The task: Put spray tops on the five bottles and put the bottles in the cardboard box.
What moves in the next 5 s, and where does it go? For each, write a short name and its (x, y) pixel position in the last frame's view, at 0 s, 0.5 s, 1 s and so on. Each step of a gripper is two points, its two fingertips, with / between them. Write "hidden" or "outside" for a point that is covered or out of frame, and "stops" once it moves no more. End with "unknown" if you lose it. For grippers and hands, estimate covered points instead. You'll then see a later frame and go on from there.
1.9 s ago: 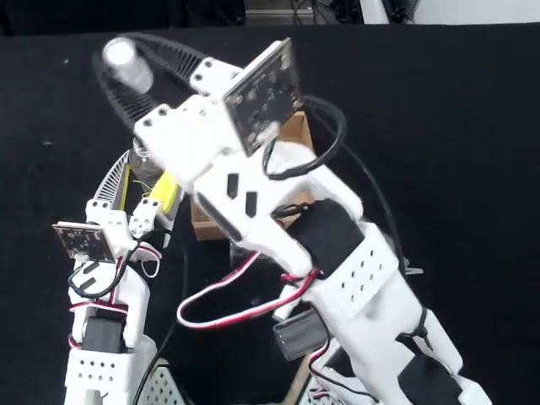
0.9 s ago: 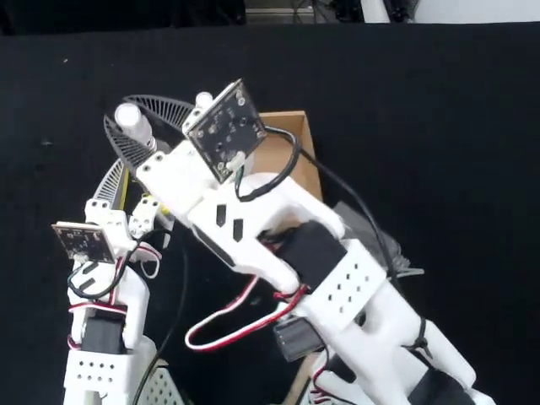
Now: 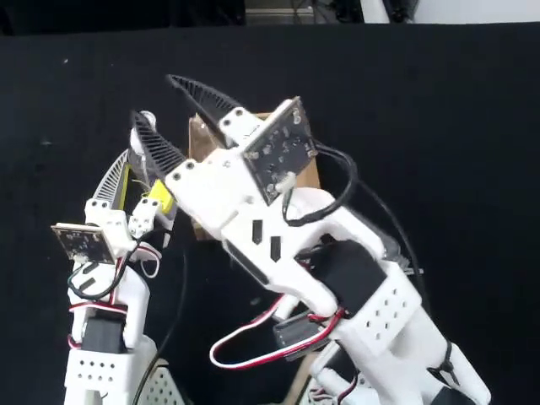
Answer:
clear plastic bottle: (149, 165) (149, 165) (149, 165) (132, 153) (138, 143) (183, 155) (201, 159) (202, 164) (204, 169) stops
white spray top: (144, 133) (145, 133) (145, 133) (118, 127) (128, 105) (181, 114) (199, 121) (202, 128) (204, 135) (206, 142) (204, 141)
left gripper: (130, 149)/(177, 149) (130, 149)/(177, 149) (130, 149)/(177, 149) (102, 138)/(154, 134) (113, 124)/(161, 120) (164, 128)/(208, 132) (181, 136)/(224, 140) (184, 139)/(226, 145) (186, 145)/(227, 151) (188, 153)/(228, 158) (186, 152)/(227, 156)
right gripper: (133, 111)/(167, 76) (239, 104)/(251, 97) (306, 159)/(315, 157) (318, 180)/(326, 179) (318, 184)/(325, 183) stops

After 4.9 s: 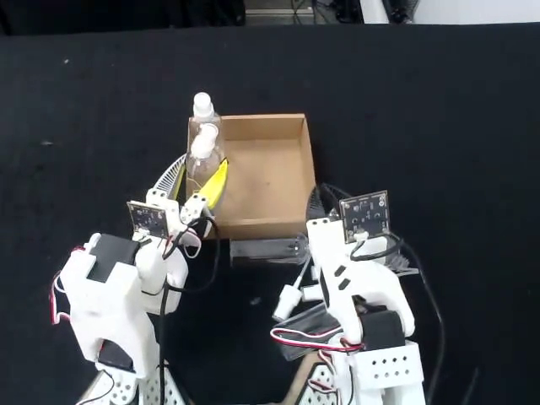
left gripper: (186, 154)/(227, 158) (185, 146)/(225, 150) (186, 143)/(226, 148) (187, 142)/(227, 147) (188, 142)/(233, 148) (188, 142)/(237, 149) (180, 139)/(230, 145) (176, 148)/(227, 154) (179, 167)/(229, 174) (181, 176)/(231, 183) (181, 175)/(230, 181)

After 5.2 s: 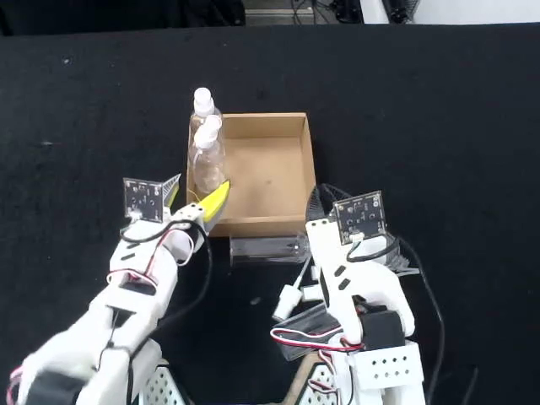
clear plastic bottle: (273, 251) (273, 251) (273, 251) (273, 251) (273, 251) (275, 251) (274, 254) (271, 272) (217, 267) (131, 261) (73, 278)
left gripper: (181, 174)/(229, 180) (172, 175)/(224, 181) (185, 192)/(232, 218) (240, 235)/(257, 278) (259, 242)/(276, 289) (266, 236)/(283, 282) (265, 236)/(279, 279) (260, 255)/(272, 289) (201, 254)/(213, 286) (107, 257)/(129, 288) (53, 277)/(86, 306)
right gripper: (316, 186)/(324, 184) (316, 186)/(324, 184) (316, 186)/(324, 184) (370, 180)/(377, 180) (398, 178)/(405, 179) (410, 179)/(417, 181) (412, 180)/(418, 181) (412, 180)/(418, 181) (412, 180)/(418, 181) (403, 178)/(410, 179) (392, 178)/(398, 178)

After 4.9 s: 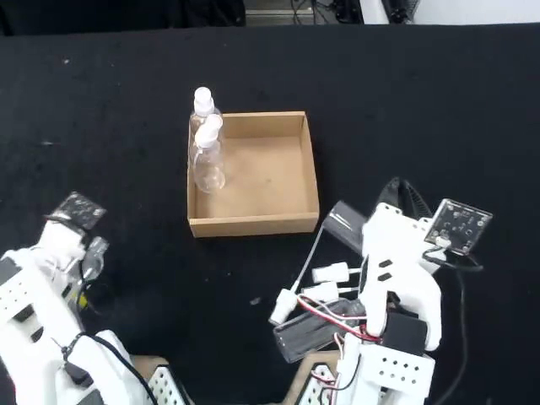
clear plastic bottle: (74, 275) (68, 288) (67, 293) (65, 294) (64, 295) (69, 294) (73, 292) (100, 259) (112, 251) (115, 248) (97, 254)
left gripper: (52, 275)/(85, 304) (55, 285)/(92, 314) (62, 278)/(100, 306) (57, 275)/(94, 302) (59, 270)/(97, 296) (66, 267)/(112, 298) (67, 266)/(107, 289) (83, 230)/(126, 234) (92, 232)/(136, 229) (93, 236)/(136, 226) (73, 247)/(111, 228)
right gripper: (395, 177)/(402, 178) (378, 179)/(385, 180) (377, 179)/(384, 180) (377, 179)/(384, 180) (377, 179)/(384, 180) (377, 179)/(384, 180) (377, 179)/(384, 180) (345, 176)/(354, 175) (312, 209)/(320, 204) (288, 262)/(292, 249) (290, 304)/(275, 283)

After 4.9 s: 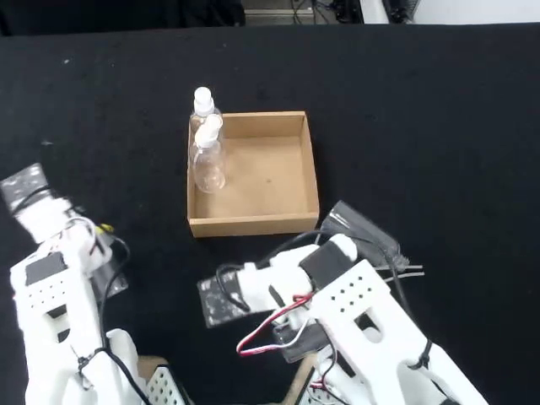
clear plastic bottle: (98, 254) (94, 253) (94, 253) (94, 253) (94, 253) (94, 253) (94, 253) (100, 249) (111, 239) (132, 203) (146, 186)
white spray top: (287, 300) (287, 300) (287, 300) (287, 300) (287, 301) (285, 301) hidden hidden (211, 143) (214, 105) (230, 72)
left gripper: (74, 247)/(112, 228) (69, 248)/(105, 228) (69, 248)/(105, 228) (69, 248)/(105, 228) (69, 248)/(105, 228) (69, 248)/(105, 228) (69, 248)/(105, 228) (76, 243)/(113, 224) (87, 230)/(126, 213) (109, 187)/(153, 180) (124, 179)/(173, 178)
right gripper: (288, 302)/(275, 280) (297, 312)/(273, 294) (297, 313)/(273, 297) (295, 314)/(274, 299) (292, 314)/(275, 302) (286, 307)/(272, 295) (263, 271)/(258, 254) (228, 211)/(240, 194) (196, 148)/(223, 133) (192, 108)/(224, 92) (206, 74)/(252, 62)

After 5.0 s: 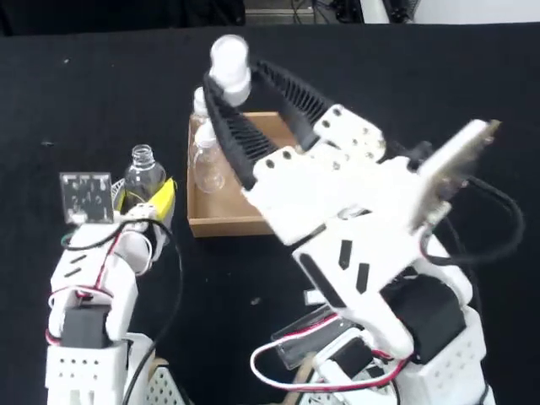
clear plastic bottle: (146, 186) (148, 182) (142, 168) (138, 156) (138, 156) (138, 156) (138, 156) (138, 156) (144, 162) (148, 162) (135, 155)
white spray top: (230, 72) (207, 35) (178, 31) (143, 26) (107, 32) (101, 59) (107, 87) (113, 115) (122, 128) (127, 127) (112, 120)
left gripper: (124, 179)/(173, 178) (123, 172)/(171, 170) (117, 155)/(167, 153) (112, 142)/(164, 139) (112, 142)/(164, 139) (112, 142)/(164, 139) (112, 142)/(164, 139) (112, 142)/(164, 139) (118, 146)/(168, 144) (121, 146)/(172, 144) (106, 138)/(157, 134)
right gripper: (206, 74)/(252, 62) (182, 35)/(222, 22) (153, 31)/(191, 15) (118, 25)/(156, 7) (81, 32)/(118, 14) (91, 58)/(122, 41) (159, 65)/(183, 51) (228, 72)/(244, 60) (337, 113)/(360, 111) (382, 158)/(410, 162) (360, 180)/(386, 182)

